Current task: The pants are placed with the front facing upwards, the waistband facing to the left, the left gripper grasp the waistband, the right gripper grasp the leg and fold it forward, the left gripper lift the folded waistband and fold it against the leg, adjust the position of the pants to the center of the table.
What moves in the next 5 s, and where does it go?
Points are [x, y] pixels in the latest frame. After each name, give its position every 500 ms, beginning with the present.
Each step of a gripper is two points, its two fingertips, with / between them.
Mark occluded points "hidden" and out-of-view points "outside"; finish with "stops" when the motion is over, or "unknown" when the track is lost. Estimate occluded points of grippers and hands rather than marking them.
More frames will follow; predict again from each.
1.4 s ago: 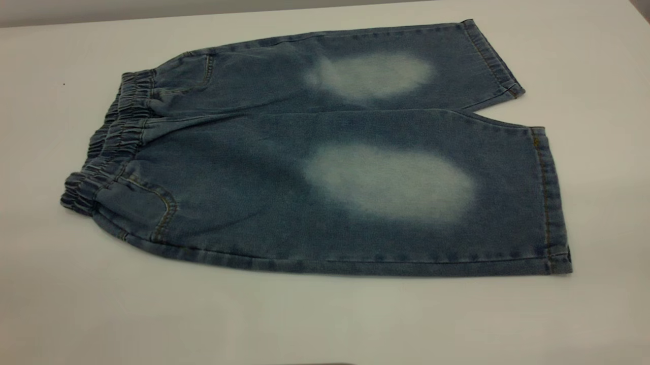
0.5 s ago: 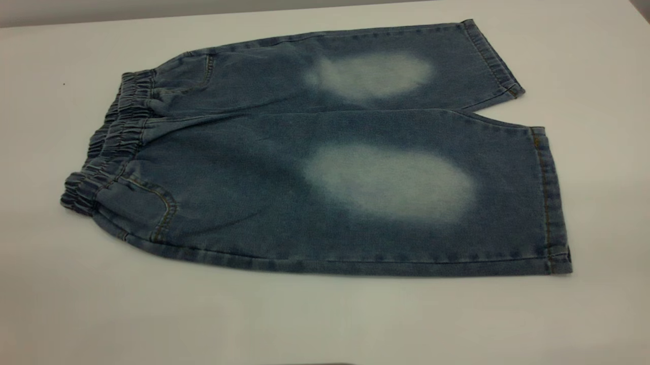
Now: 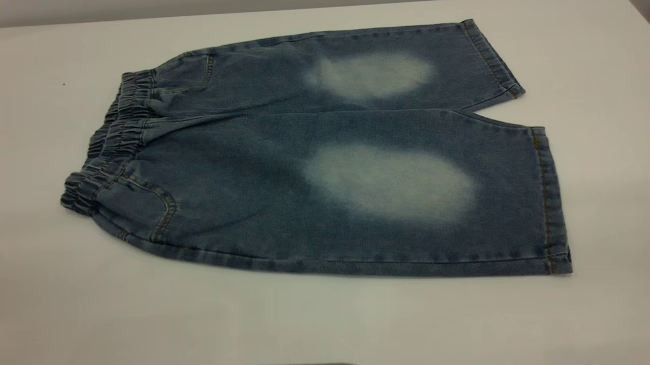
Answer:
robot's left gripper: outside outside outside outside outside outside/[24, 135] [7, 168]/[56, 151] [30, 193]/[77, 177] [46, 181]/[91, 166] [67, 182]/[89, 174] [71, 161]/[74, 160]

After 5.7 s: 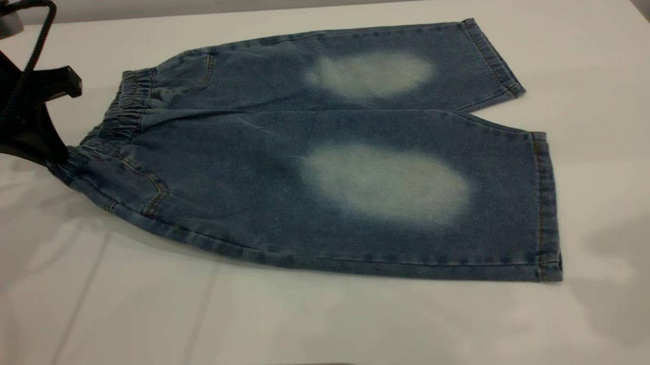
blue denim pants: [323, 155] [323, 155] [323, 155] [323, 155] [321, 154] [319, 153] [317, 152] [314, 135] [313, 111] [308, 94] [293, 75]
robot's left gripper: [58, 140]/[61, 139] [58, 140]/[61, 139] [58, 140]/[61, 139] [58, 141]/[61, 140] [58, 142]/[61, 141] [58, 144]/[62, 143] [58, 148]/[62, 147] [63, 109]/[66, 107] [70, 54]/[73, 52] [42, 7]/[44, 4] outside
robot's right gripper: outside [647, 127]/outside [545, 202]/[588, 183] [514, 256]/[556, 237] [506, 271]/[546, 251] [516, 277]/[545, 260] [535, 256]/[538, 254] [508, 130]/[511, 129] [464, 38]/[467, 37] [448, 29]/[451, 28] [438, 8]/[441, 8]

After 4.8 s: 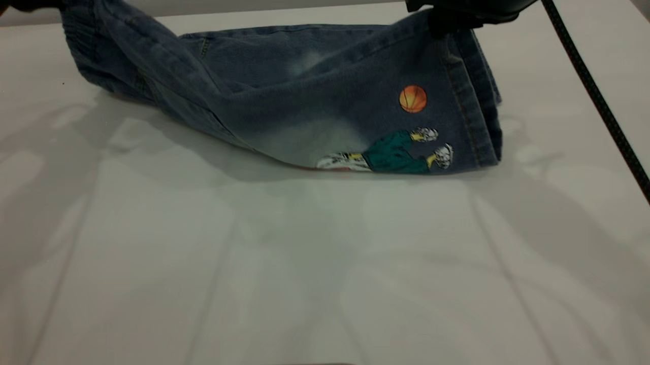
blue denim pants: [298, 86] [286, 60] [281, 57] [277, 56] [277, 61] stops
robot's right gripper: [439, 26]/[442, 25] outside outside outside outside [420, 12]/[457, 11] [421, 12]/[459, 11] [425, 7]/[464, 5] [442, 28]/[483, 22] outside [344, 41]/[384, 31]

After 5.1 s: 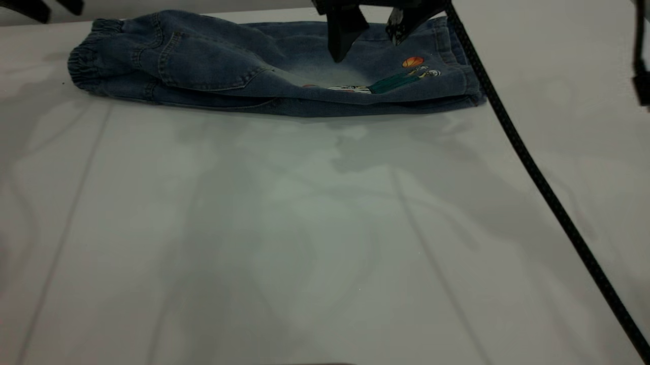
blue denim pants: [277, 66] [277, 66] [277, 66] [290, 64] [299, 62] [296, 57] [276, 77] [277, 83] [297, 89] [319, 96] [335, 101]
robot's left gripper: outside [90, 29]/[112, 21] [51, 24]/[75, 15] [101, 56]/[121, 44] [124, 44]/[125, 44] outside outside outside outside outside outside
robot's right gripper: [341, 46]/[381, 37] [322, 10]/[362, 2] [322, 21]/[361, 12] [319, 14]/[358, 5] outside [315, 93]/[349, 85] [260, 124]/[293, 116] outside outside outside outside

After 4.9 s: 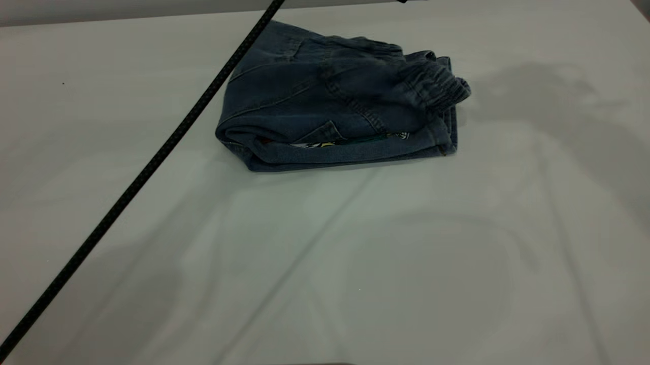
blue denim pants: [335, 101] [335, 101] [335, 101] [323, 108] [306, 117] stops
robot's left gripper: outside outside [332, 43]/[363, 49] [326, 90]/[353, 100] [301, 97]/[331, 104] outside outside outside outside outside outside

